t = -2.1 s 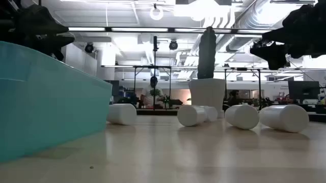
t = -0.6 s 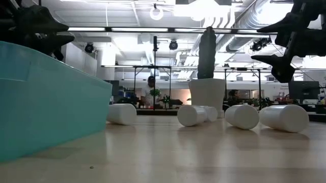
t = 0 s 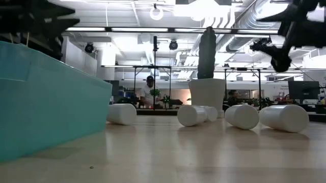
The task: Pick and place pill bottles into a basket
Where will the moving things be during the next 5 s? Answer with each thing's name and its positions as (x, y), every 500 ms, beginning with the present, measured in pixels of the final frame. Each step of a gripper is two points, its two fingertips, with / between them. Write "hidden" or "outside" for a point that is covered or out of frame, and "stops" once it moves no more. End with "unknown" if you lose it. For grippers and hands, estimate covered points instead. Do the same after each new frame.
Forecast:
robot's left gripper: (80, 14)/(74, 3) outside outside outside outside outside outside stops
robot's right gripper: (254, 21)/(248, 44) outside/(243, 15) (217, 18)/(224, 26) (199, 49)/(209, 53) (187, 55)/(202, 59) (189, 66)/(206, 69) (198, 93)/(215, 91) (195, 95)/(211, 94) (203, 112)/(219, 111) (199, 117)/(215, 117) (195, 117)/(210, 117)

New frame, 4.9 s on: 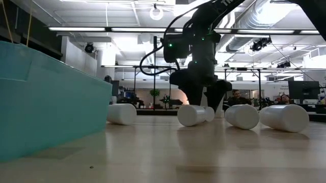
white pill bottle: (203, 114) (203, 114) (203, 114) (197, 101) hidden hidden hidden hidden hidden hidden hidden
robot's right gripper: (195, 117)/(210, 117) (198, 117)/(209, 117) (202, 116)/(209, 117) (200, 107)/(207, 108) (187, 55)/(192, 60) outside outside outside outside outside outside

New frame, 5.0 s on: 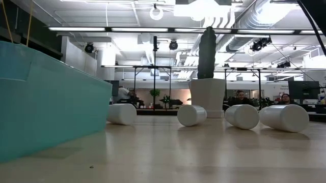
white pill bottle: hidden (101, 8) (112, 17) (117, 22) (119, 24) (118, 37) (111, 50) (101, 54) (85, 62) (73, 59) (68, 55)
robot's right gripper: outside (98, 6)/(104, 14) (118, 28)/(120, 27) (130, 32)/(126, 25) (126, 24)/(119, 17) (128, 43)/(119, 37) (119, 47)/(108, 39) (116, 68)/(103, 60) (97, 67)/(83, 56) (92, 69)/(75, 54) (86, 66)/(72, 49)

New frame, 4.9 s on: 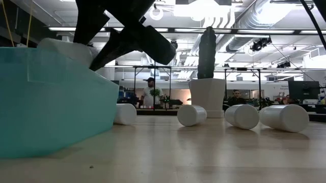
robot's left gripper: outside outside outside outside (77, 11)/(78, 5) (80, 35)/(82, 31) (81, 57)/(87, 51) (86, 60)/(99, 48) (94, 89)/(112, 77) (96, 105)/(115, 96) (92, 113)/(111, 107)
robot's right gripper: (90, 69)/(75, 53) (93, 60)/(82, 39) (99, 32)/(108, 26) (91, 28)/(104, 44) (112, 34)/(122, 44) (157, 4)/(163, 8) (166, 4)/(172, 9) (166, 6)/(174, 11) (173, 12)/(179, 15) stops

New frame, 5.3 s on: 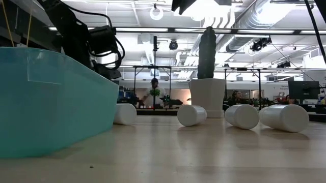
robot's left gripper: (94, 113)/(110, 108) (106, 107)/(117, 102) (135, 59)/(140, 48) (138, 12)/outside outside outside outside stops
robot's right gripper: (174, 12)/(180, 15) (174, 12)/(180, 15) (174, 9)/(179, 15) outside outside outside outside outside outside outside outside

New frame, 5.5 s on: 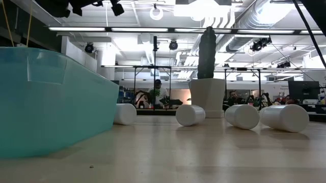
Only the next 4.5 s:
white pill bottle: hidden hidden hidden hidden hidden hidden (129, 19) (100, 20) (71, 21) (47, 21)
robot's left gripper: outside outside outside outside outside outside (138, 18)/(141, 4) (112, 15)/outside (73, 30)/(83, 16) (45, 32)/(58, 20)

